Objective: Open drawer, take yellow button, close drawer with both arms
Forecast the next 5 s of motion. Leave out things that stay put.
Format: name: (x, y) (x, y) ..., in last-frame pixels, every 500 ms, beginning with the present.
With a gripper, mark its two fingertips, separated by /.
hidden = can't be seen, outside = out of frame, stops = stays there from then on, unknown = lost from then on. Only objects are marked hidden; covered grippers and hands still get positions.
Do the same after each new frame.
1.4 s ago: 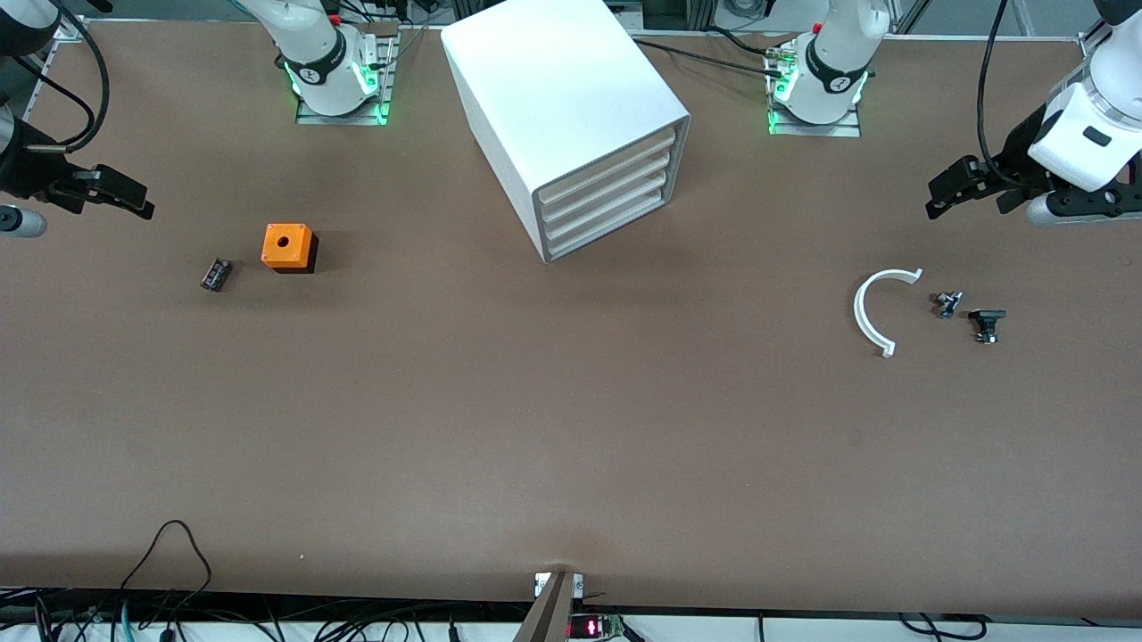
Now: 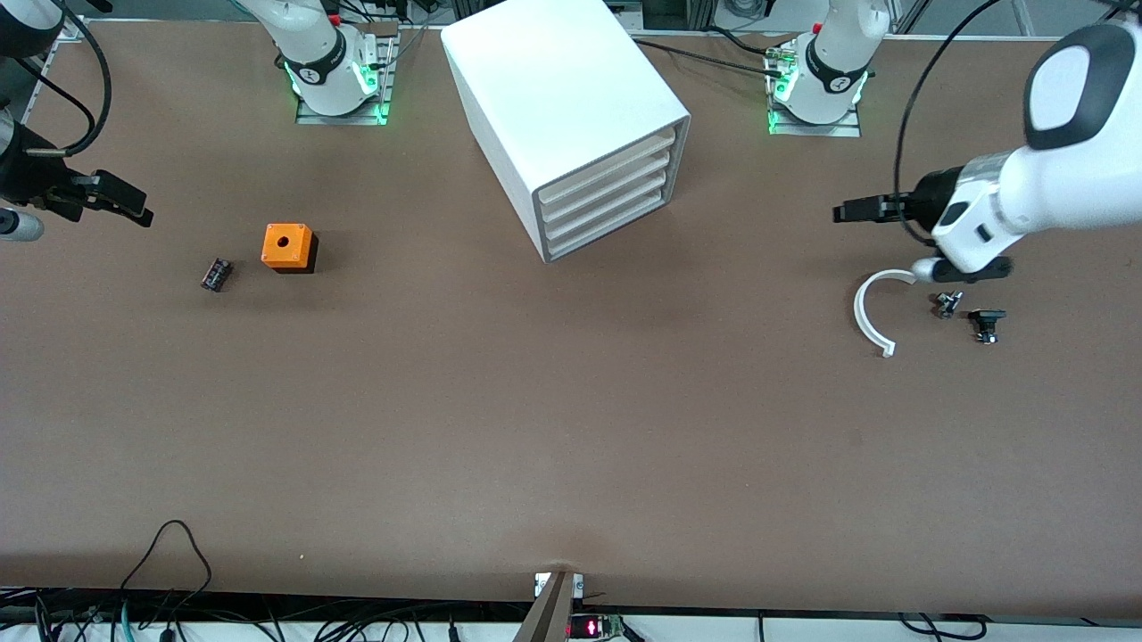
white drawer: (571, 102) (571, 102) (571, 102) (571, 102) (610, 166) (623, 189) (628, 198) stops
yellow button with black body: hidden hidden hidden hidden (617, 205) (627, 224) (632, 234) (632, 234) (633, 232) stops
robot's left gripper: (832, 215)/(880, 213) (685, 190)/(721, 193) (633, 159)/(664, 169) (625, 142)/(644, 149) (663, 196)/(669, 198) (693, 246)/(707, 249) (806, 275)/(854, 295) (952, 217)/(1022, 227) stops
robot's right gripper: (82, 217)/(148, 222) (124, 244)/(182, 248) (192, 277)/(251, 271) (296, 308)/(356, 287) (395, 310)/(450, 273) (479, 306)/(512, 254) (587, 275)/(598, 223) (616, 267)/(606, 218) (628, 263)/(612, 217) (626, 264)/(610, 221) (632, 246)/(623, 226)

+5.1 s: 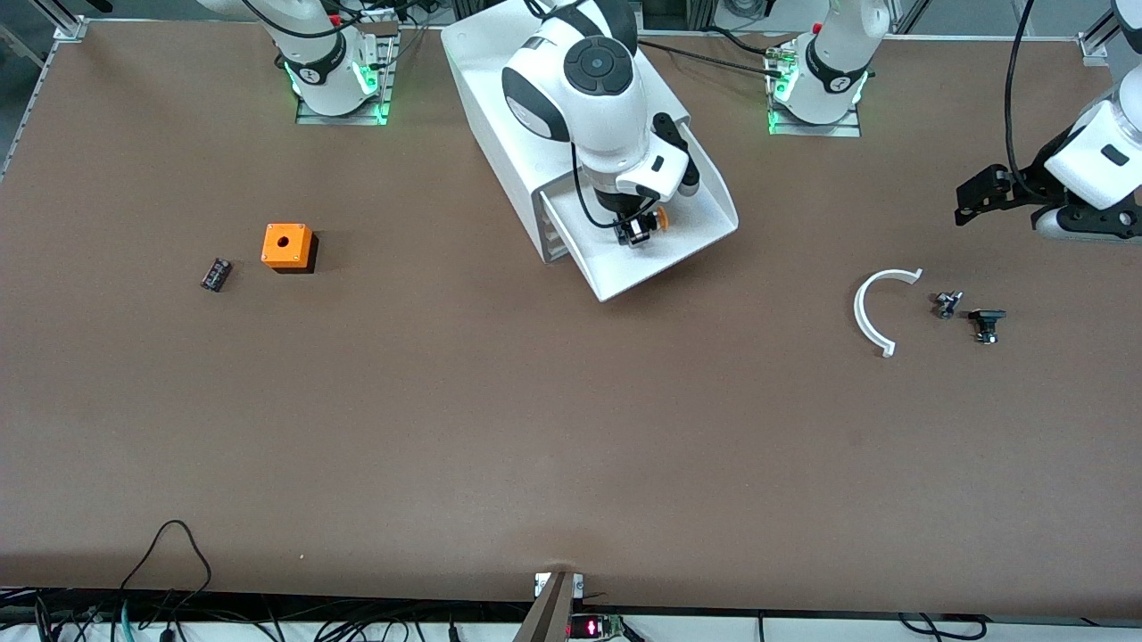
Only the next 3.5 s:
white drawer: (628, 198) (628, 198) (628, 197) (615, 178) (590, 135) (571, 102) stops
yellow button with black body: (641, 225) (638, 214) (484, 320) (344, 340) (267, 346) (254, 342) stops
robot's left gripper: (959, 220)/(1029, 225) (933, 247)/(997, 246) (792, 302)/(842, 287) (687, 274)/(732, 255) (629, 211)/(676, 199) (613, 183)/(660, 173) (749, 266)/(797, 254) (910, 232)/(970, 222)
robot's right gripper: (633, 244)/(625, 224) (627, 233)/(626, 210) (460, 326)/(475, 304) (330, 334)/(354, 326) (258, 335)/(281, 332) (235, 332)/(256, 327) (222, 332)/(270, 327) (216, 314)/(272, 315)

